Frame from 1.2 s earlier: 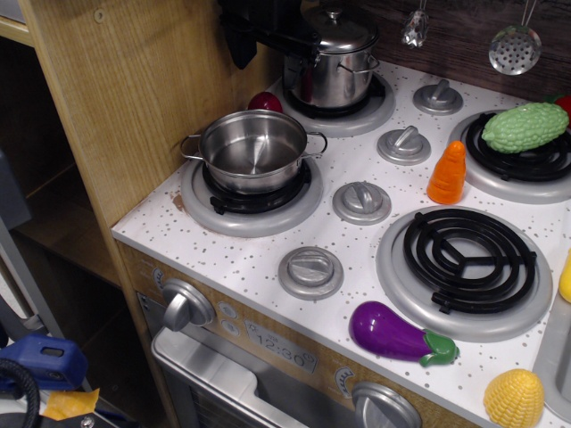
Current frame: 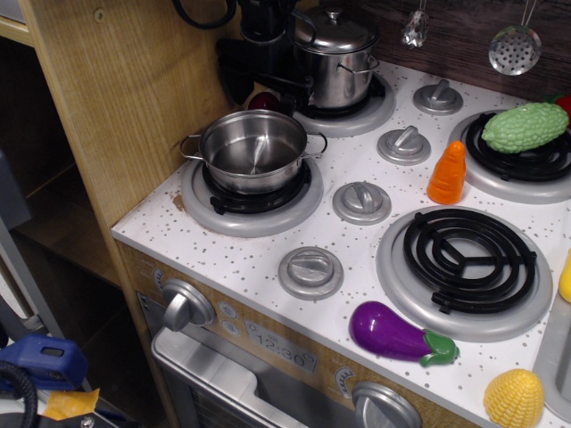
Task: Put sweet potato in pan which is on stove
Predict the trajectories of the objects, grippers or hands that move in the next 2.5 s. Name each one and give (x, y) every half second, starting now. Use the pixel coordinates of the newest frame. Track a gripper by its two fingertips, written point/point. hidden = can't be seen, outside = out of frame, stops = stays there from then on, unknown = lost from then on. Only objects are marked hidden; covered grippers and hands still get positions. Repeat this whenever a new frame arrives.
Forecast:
dark red toy sweet potato: (265, 111) (265, 111) (264, 111) (257, 61) (256, 58) (258, 103)
black robot gripper: (238, 104)/(283, 123) (241, 111)/(281, 126) (244, 118)/(279, 128) (234, 59)/(278, 82) (229, 58)/(281, 82) (231, 106)/(283, 125)

